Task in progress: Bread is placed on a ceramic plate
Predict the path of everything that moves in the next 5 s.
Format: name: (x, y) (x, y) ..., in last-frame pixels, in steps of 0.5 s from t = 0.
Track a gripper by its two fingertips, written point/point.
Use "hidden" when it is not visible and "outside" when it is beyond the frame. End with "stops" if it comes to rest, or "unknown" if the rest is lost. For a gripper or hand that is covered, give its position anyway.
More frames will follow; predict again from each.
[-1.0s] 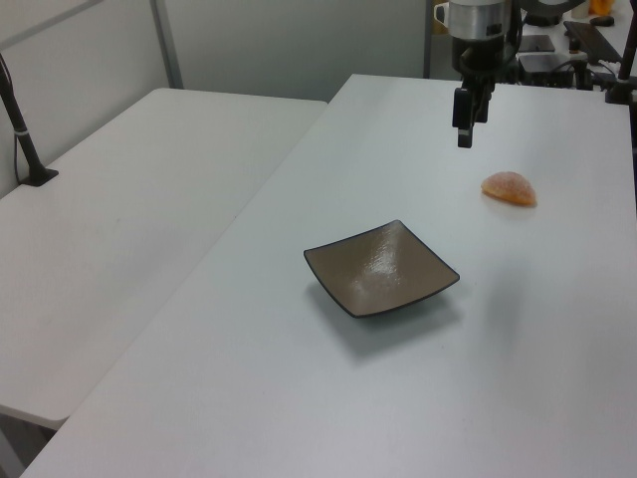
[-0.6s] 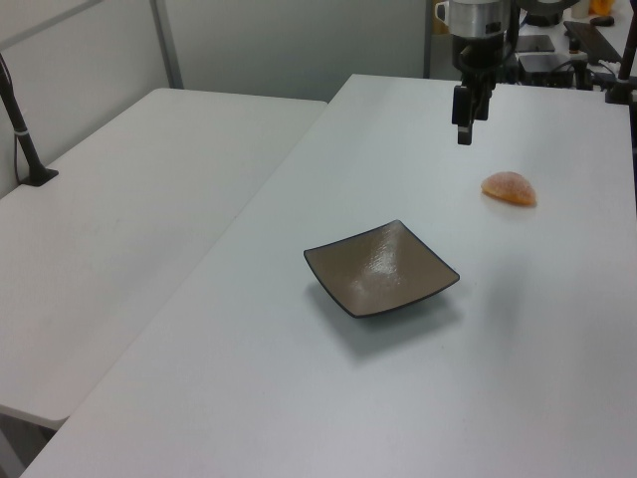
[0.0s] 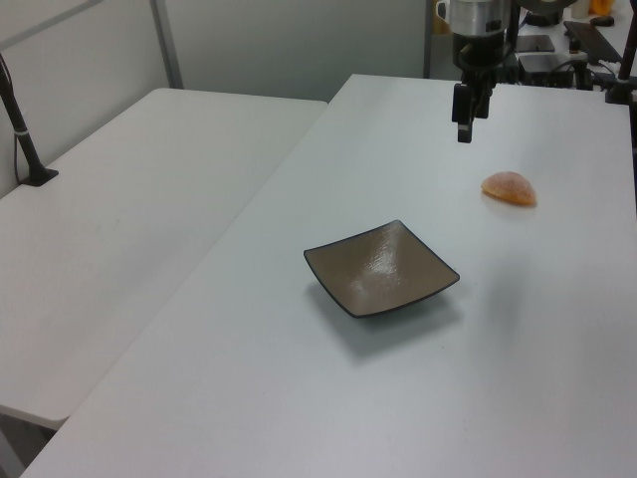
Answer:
bread roll: (510, 188) (510, 188) (510, 188) (510, 188) (510, 188) (511, 186) (511, 185) (488, 163) (444, 149) (414, 179) (387, 229)
gripper: (480, 119)/(464, 142) (493, 94)/(478, 114) (510, 97)/(494, 118) (517, 138)/(503, 162) (516, 160)/(504, 185) (519, 173)/(511, 193) (516, 181)/(514, 187) (496, 158)/(493, 163) (450, 143)/(446, 148) (424, 176)/(420, 180) (393, 225)/(387, 231)

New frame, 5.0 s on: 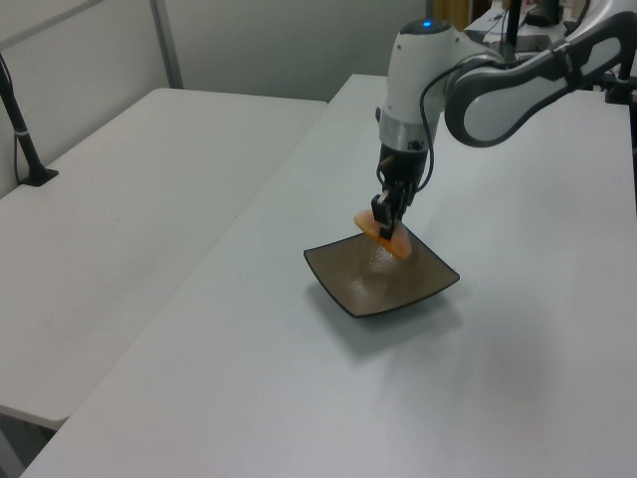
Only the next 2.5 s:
bread roll: (384, 234) (384, 266) stops
gripper: (393, 230)/(386, 236) (402, 244)/(381, 268) (396, 228)/(373, 252) (453, 160)/(440, 190) (478, 103)/(461, 124) (480, 100)/(460, 119)

